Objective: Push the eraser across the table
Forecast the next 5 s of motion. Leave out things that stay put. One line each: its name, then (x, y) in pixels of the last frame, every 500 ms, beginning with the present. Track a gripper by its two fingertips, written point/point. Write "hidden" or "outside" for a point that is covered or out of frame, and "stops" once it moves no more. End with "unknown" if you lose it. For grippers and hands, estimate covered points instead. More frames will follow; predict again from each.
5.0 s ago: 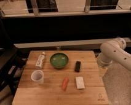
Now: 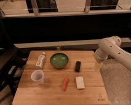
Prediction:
robot's right gripper: (96, 70)/(93, 57) (96, 69)/(92, 56) (95, 68)/(92, 56) (94, 67)/(91, 55) (94, 66)/(90, 54) (93, 65)/(89, 53) (92, 65)/(89, 53) (92, 64)/(88, 53) (91, 64)/(88, 53) (91, 64)/(87, 52) (90, 63)/(87, 52)

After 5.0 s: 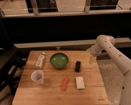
robot's right gripper: (90, 63)/(87, 52) (90, 63)/(86, 52) (89, 61)/(86, 53) (87, 59)/(86, 56) (87, 60)/(86, 58) (85, 63)/(85, 61) (85, 64)/(84, 62) (84, 65)/(83, 63) (83, 65)/(82, 63) (81, 66)/(80, 64) (80, 66)/(80, 64)

